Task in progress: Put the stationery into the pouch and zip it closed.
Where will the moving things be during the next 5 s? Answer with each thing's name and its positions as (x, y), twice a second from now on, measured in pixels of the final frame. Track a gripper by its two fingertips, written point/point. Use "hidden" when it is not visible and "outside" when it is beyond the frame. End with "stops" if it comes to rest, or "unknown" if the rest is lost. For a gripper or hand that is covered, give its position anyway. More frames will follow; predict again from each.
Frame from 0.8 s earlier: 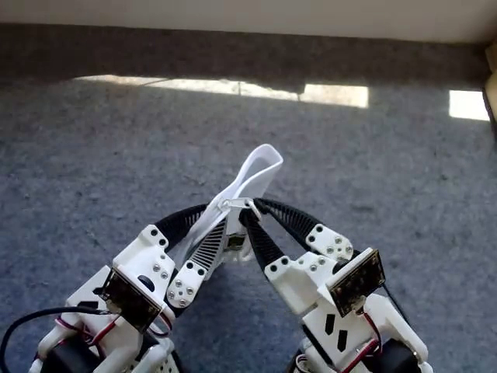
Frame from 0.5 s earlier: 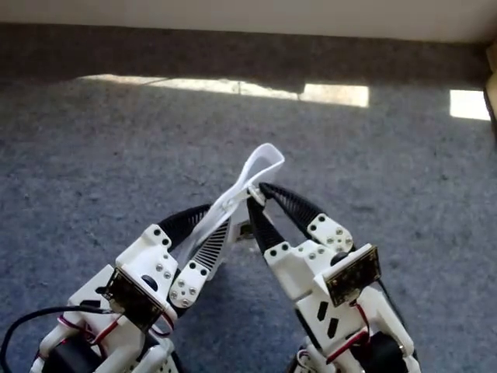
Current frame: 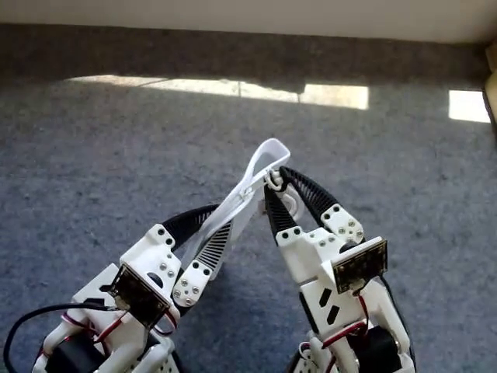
translucent white zipper pouch: (233, 210) (234, 209) (236, 210) (238, 210) (238, 208) (237, 207) (229, 202) (227, 196) (217, 190) (199, 166) (189, 170)
left gripper: (226, 205)/(233, 219) (226, 207)/(234, 220) (227, 207)/(235, 219) (225, 208)/(234, 218) (219, 205)/(229, 212) (217, 204)/(227, 209) (210, 194)/(220, 197) (211, 184)/(221, 187) (187, 174)/(218, 182) (163, 165)/(193, 171) (147, 162)/(159, 161)
right gripper: (269, 180)/(280, 168) (278, 177)/(290, 164) (291, 166)/(304, 153) (305, 161)/(320, 149) (312, 160)/(328, 149) (315, 159)/(333, 147) (321, 169)/(350, 160) (299, 186)/(328, 173) (287, 192)/(316, 177) (286, 190)/(314, 175) (287, 189)/(310, 178)

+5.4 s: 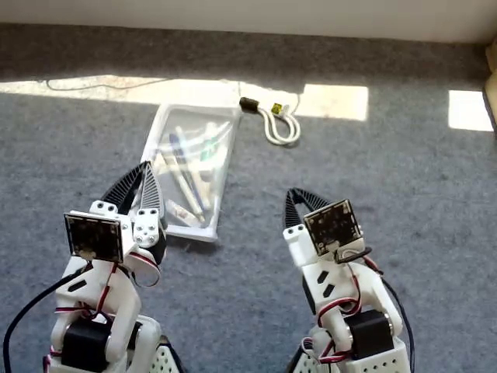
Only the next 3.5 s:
left gripper: (146, 162)/(150, 162) (157, 183)/(162, 183) (163, 207)/(168, 206) (164, 232)/(169, 231) (160, 251)/(165, 250) (159, 260)/(163, 259) stops
right gripper: (290, 189)/(295, 188) (310, 197)/(314, 196) (313, 212)/(317, 211) (306, 234)/(311, 232) (304, 254)/(310, 253) stops

